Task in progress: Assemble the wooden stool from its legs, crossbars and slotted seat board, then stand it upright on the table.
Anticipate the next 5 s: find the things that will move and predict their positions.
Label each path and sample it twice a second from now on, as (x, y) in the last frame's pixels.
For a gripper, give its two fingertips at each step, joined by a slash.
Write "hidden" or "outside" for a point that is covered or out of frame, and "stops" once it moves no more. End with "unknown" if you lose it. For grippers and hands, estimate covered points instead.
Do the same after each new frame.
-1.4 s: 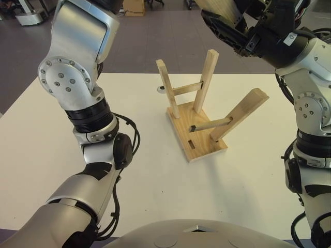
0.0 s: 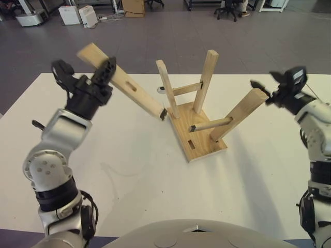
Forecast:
wooden stool assembly: (203, 113) (194, 111) (186, 109) (186, 111) (189, 112) (190, 112) (190, 112) (190, 112) (188, 113) (182, 120) (177, 126)
slotted wooden stool leg: (123, 82) (142, 114) (144, 113) (153, 111) (158, 114) (160, 117) (160, 117) (160, 117) (159, 119) (147, 117) (137, 115)
left gripper: (113, 57)/(102, 61) (134, 94)/(125, 100) (141, 94)/(131, 100) (157, 98)/(144, 101) (169, 106)/(151, 105) (175, 59)/(156, 53) (184, 14)/(166, 5) (192, 16)/(175, 7) (163, 58)/(150, 52) (153, 111)/(143, 102) (144, 156)/(136, 145)
right gripper: (250, 81)/(269, 72) (213, 140)/(223, 127) (200, 148)/(209, 135) (203, 146)/(212, 133) (220, 116)/(234, 106) (230, 54)/(248, 45) (228, 21)/(246, 12) (233, 21)/(248, 15) (244, 41)/(251, 40) (221, 85)/(229, 79) (203, 124)/(211, 114)

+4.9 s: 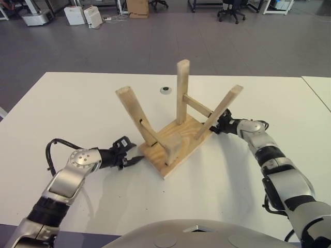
wooden stool assembly: (177, 127) (177, 120) (178, 113) (178, 113) (180, 121) (183, 106) (188, 85) (189, 96) (191, 131) (197, 133) (198, 134)
slotted wooden stool leg: (137, 116) (143, 107) (149, 99) (153, 101) (156, 118) (155, 117) (153, 112) (149, 130) (151, 163) (159, 165) (159, 165)
left gripper: (144, 157)/(137, 145) (145, 153)/(136, 142) (146, 149)/(135, 139) (145, 147)/(134, 137) (139, 149)/(133, 136) (137, 125)/(133, 117) (137, 93)/(133, 93) (139, 89)/(134, 95) (130, 99)/(126, 107) (113, 87)/(102, 91) (114, 94)/(89, 95)
right gripper: (202, 123)/(210, 113) (207, 131)/(217, 121) (212, 139)/(224, 129) (216, 146)/(227, 134) (219, 153)/(226, 136) (229, 127)/(234, 116) (240, 93)/(245, 92) (241, 93)/(247, 98) (245, 112)/(247, 119) (258, 96)/(261, 100) (246, 96)/(265, 95)

